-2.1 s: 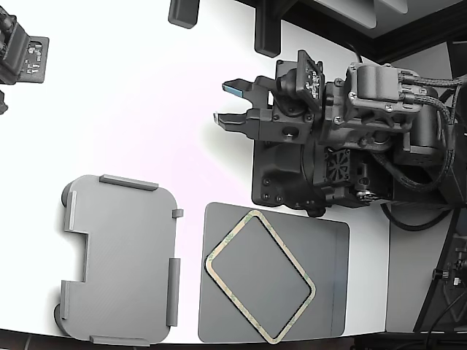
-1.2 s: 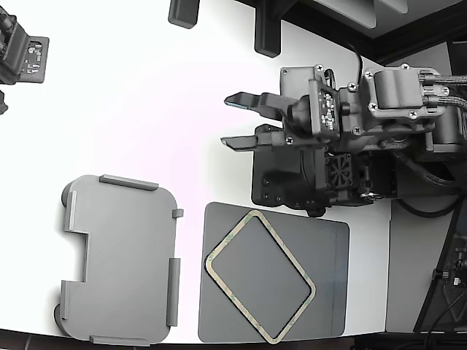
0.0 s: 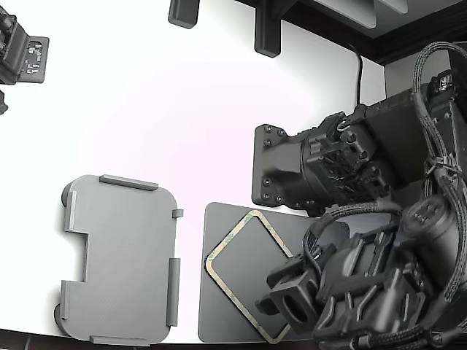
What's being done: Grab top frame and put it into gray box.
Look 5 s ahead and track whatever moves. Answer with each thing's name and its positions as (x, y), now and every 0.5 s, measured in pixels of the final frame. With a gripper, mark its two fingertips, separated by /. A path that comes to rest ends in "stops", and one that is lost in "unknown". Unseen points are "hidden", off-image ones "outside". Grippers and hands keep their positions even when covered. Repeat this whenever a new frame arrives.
right gripper: (256, 305)/(277, 303) (254, 323)/(273, 316) (259, 331)/(276, 322) (257, 335)/(273, 325) (254, 336)/(270, 325) (250, 334)/(266, 324) (249, 333)/(264, 323) (249, 331)/(262, 323) (250, 329)/(259, 324) (251, 330)/(257, 327) (252, 335)/(258, 332)

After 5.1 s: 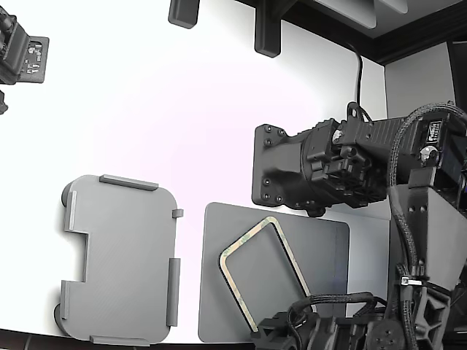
beige rectangular frame: (269, 283) (265, 319) (211, 298) (157, 277) (124, 264) (124, 262) stops
right gripper: (252, 336)/(258, 333) (236, 341)/(240, 344) (209, 301)/(211, 302) (182, 262)/(182, 260) (167, 238)/(164, 235) (167, 239)/(165, 235) (169, 240)/(166, 236) (169, 239)/(167, 235) (168, 236)/(166, 233) stops

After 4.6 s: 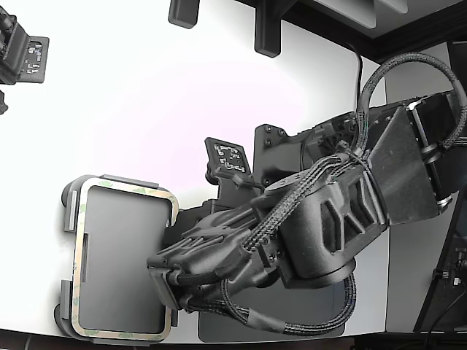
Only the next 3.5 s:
right gripper: (167, 236)/(165, 232) (165, 236)/(163, 233) (164, 237)/(161, 233) (169, 236)/(156, 233) (166, 155)/(147, 164) (186, 91)/(168, 114) (221, 75)/(212, 107) (225, 85)/(216, 117)

